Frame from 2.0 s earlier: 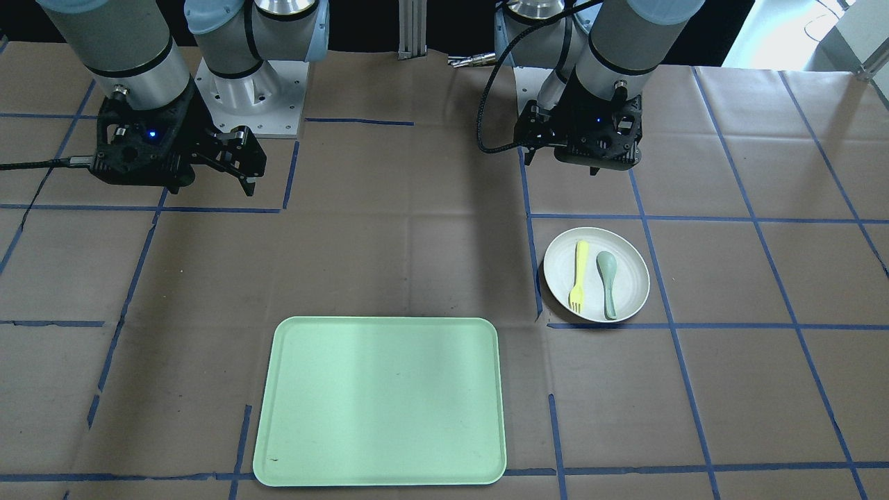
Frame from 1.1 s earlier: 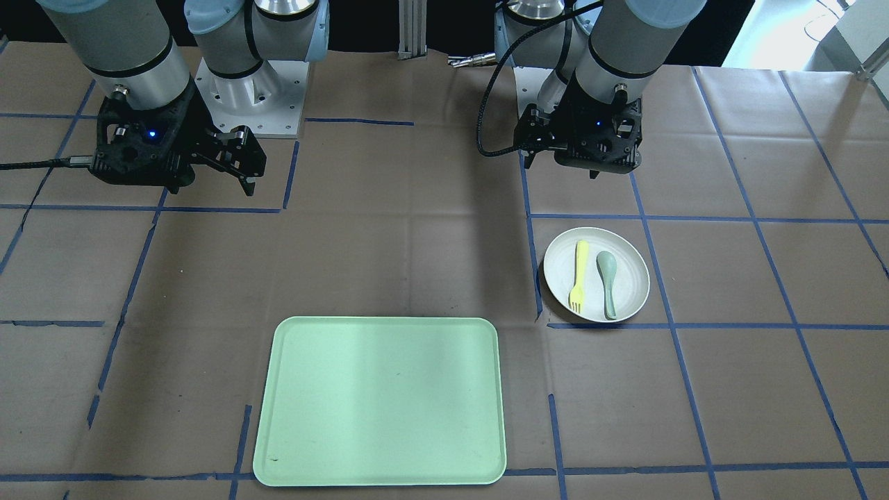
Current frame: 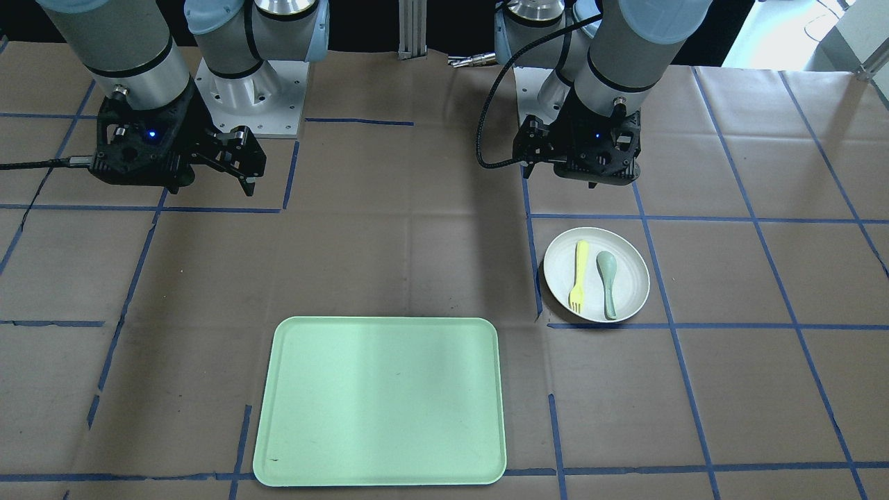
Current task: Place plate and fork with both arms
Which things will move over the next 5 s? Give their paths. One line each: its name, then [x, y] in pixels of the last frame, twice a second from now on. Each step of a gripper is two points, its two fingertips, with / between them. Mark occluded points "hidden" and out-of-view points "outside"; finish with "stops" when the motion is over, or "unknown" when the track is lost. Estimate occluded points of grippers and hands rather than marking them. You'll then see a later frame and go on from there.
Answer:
white round plate: [596, 275] [596, 275] [596, 275] [596, 275] [596, 275] [596, 275] [596, 275] [596, 275] [589, 278] [579, 282] [545, 297]
yellow plastic fork: [579, 275] [579, 275] [579, 275] [579, 275] [579, 275] [579, 275] [579, 275] [579, 275] [572, 279] [561, 284] [527, 300]
grey-green spoon: [608, 283] [608, 283] [608, 283] [608, 283] [608, 283] [608, 283] [608, 283] [608, 283] [601, 287] [590, 292] [557, 308]
robot's left gripper: [587, 183]/[528, 174] [590, 201]/[531, 192] [646, 242]/[595, 235] [655, 272]/[611, 266] [666, 272]/[624, 267] [655, 278]/[620, 272] [647, 279]/[624, 275] [647, 279]/[628, 276] [641, 279]/[635, 278] [633, 283]/[631, 283] [600, 294]/[598, 293]

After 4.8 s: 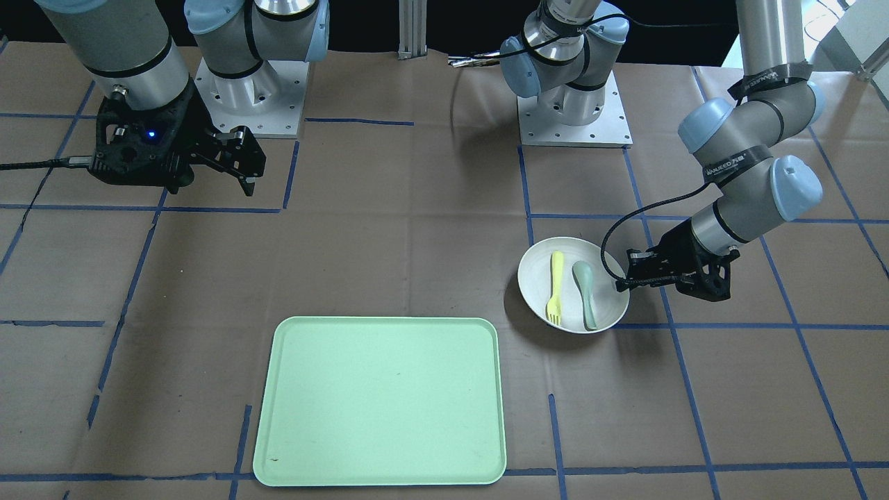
white round plate: [574, 285] [512, 311] [451, 337] [413, 366] [394, 387] [392, 397] stops
yellow plastic fork: [556, 287] [495, 313] [434, 339] [397, 366] [379, 386] [377, 397] stops
grey-green spoon: [585, 294] [525, 322] [466, 349] [430, 377] [412, 396] [409, 406] stops
robot's left gripper: [619, 288]/[618, 287] [572, 302]/[570, 302] [510, 337]/[508, 336] [464, 379]/[462, 378] [452, 394]/[450, 394] [450, 404]/[448, 403] [462, 402]/[436, 395] [507, 353]/[451, 340] [573, 201]/[511, 191] [588, 138]/[527, 130] [594, 140]/[533, 132]
robot's right gripper: [249, 191]/[181, 189] [249, 191]/[181, 189] [249, 191]/[181, 189] [249, 191]/[181, 189] [249, 191]/[181, 189] [249, 191]/[181, 189] [248, 192]/[180, 189] [248, 193]/[180, 190] [247, 202]/[178, 200] [265, 250]/[195, 246] [343, 309]/[275, 305]

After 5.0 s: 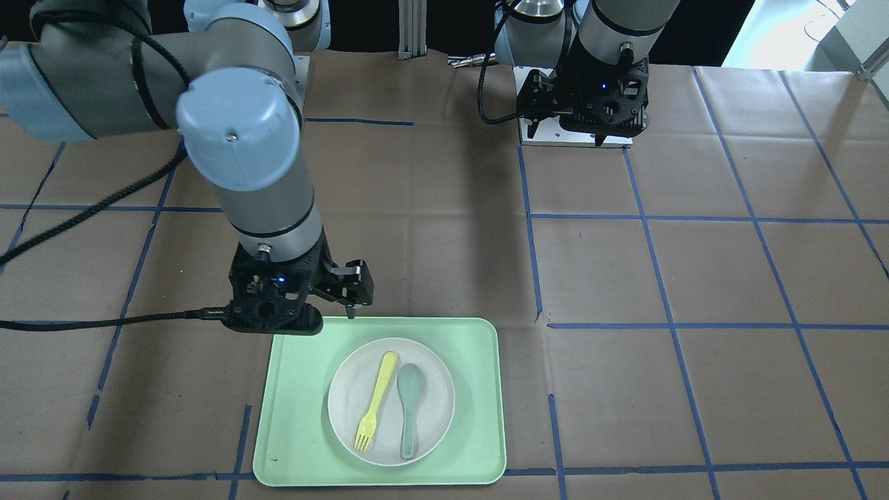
yellow plastic fork: [376, 401] [376, 401] [376, 401] [376, 401] [376, 401] [376, 401] [376, 401] [377, 403] [369, 403] [344, 398] [320, 392]
robot's left gripper: [594, 141]/[534, 133] [597, 149]/[537, 142] [599, 149]/[538, 143] [599, 151]/[538, 145] [598, 152]/[538, 146] [599, 153]/[538, 146] [599, 153]/[539, 146] [599, 153]/[538, 147] [598, 154]/[538, 147] [599, 157]/[538, 150] [601, 166]/[540, 159]
robot's right gripper: [348, 312]/[280, 308] [387, 349]/[333, 344] [395, 362]/[368, 359] [393, 368]/[373, 367] [393, 381]/[374, 380] [393, 387]/[374, 385] [391, 389]/[372, 387] [389, 392]/[373, 390] [388, 396]/[377, 394] [387, 385]/[376, 384] [342, 376]/[330, 374]

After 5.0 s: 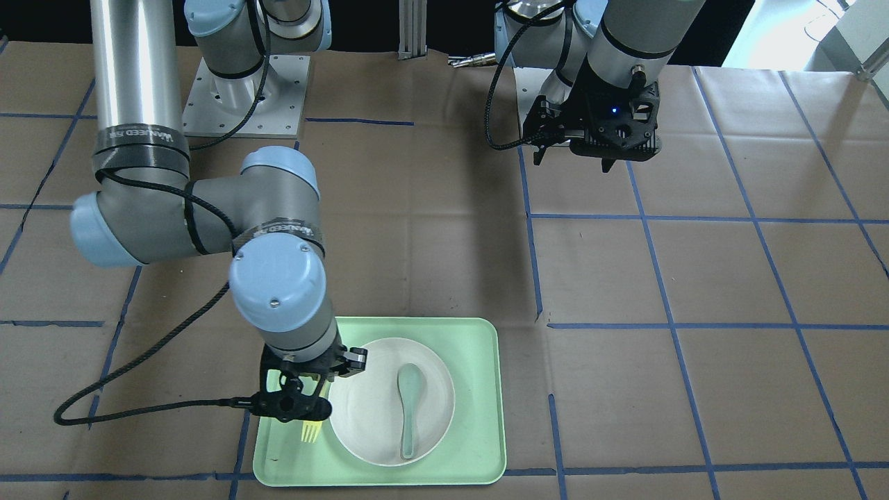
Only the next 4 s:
yellow plastic fork: [318, 392] [293, 406] stops
robot's right gripper: [336, 375]/[324, 374] [300, 390]/[289, 390] [305, 397]/[294, 396] [312, 393]/[273, 391] [289, 345]/[226, 346] [242, 252]/[172, 253] [246, 183]/[177, 184] stops

